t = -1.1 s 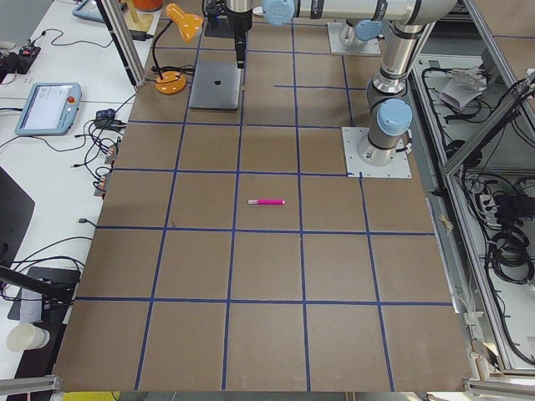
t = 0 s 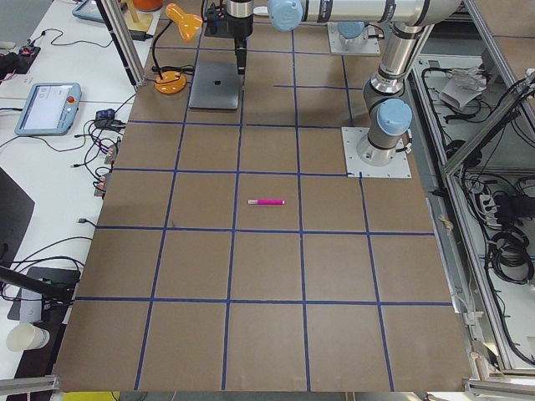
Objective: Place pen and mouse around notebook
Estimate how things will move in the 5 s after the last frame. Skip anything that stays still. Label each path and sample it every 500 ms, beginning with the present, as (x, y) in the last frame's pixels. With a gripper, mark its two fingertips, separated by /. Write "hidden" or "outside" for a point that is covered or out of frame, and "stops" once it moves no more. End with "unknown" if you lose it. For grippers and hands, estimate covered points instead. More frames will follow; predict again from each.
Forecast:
pink pen: (267, 202) (267, 202) (267, 202) (267, 202) (267, 203) (263, 190) (255, 160) (246, 130) (248, 112) (252, 98) (257, 85)
white computer mouse: (263, 11) (263, 11) (263, 11) (263, 11) (260, 7) (253, 8) (240, 16) (227, 24) stops
right gripper: (242, 74)/(242, 68) (251, 129)/(250, 122) (261, 175)/(260, 167) (271, 205)/(270, 196) (272, 210)/(272, 203) (268, 195)/(268, 189) (261, 162)/(259, 158) (253, 129)/(250, 126) (254, 110)/(249, 108) (257, 96)/(252, 94) (259, 82)/(254, 81)
left gripper: outside outside (261, 13)/(260, 7) (264, 15)/(263, 9) (262, 12)/(262, 5) (254, 12)/(254, 6) (241, 19)/(241, 13) (227, 26)/(227, 20) outside outside outside

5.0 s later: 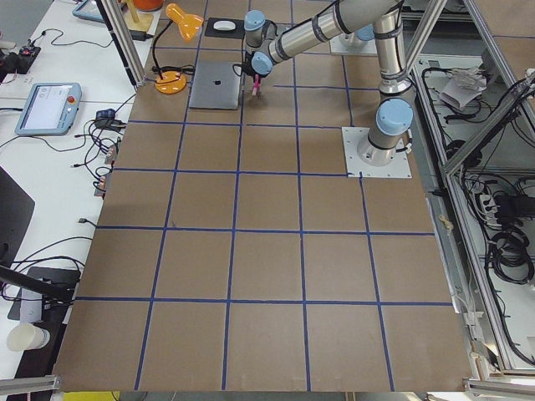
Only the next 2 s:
right gripper: (259, 83)/(254, 82) (255, 77)/(252, 75) (251, 72)/(250, 68) (247, 67)/(247, 61) (245, 66)/(245, 60)

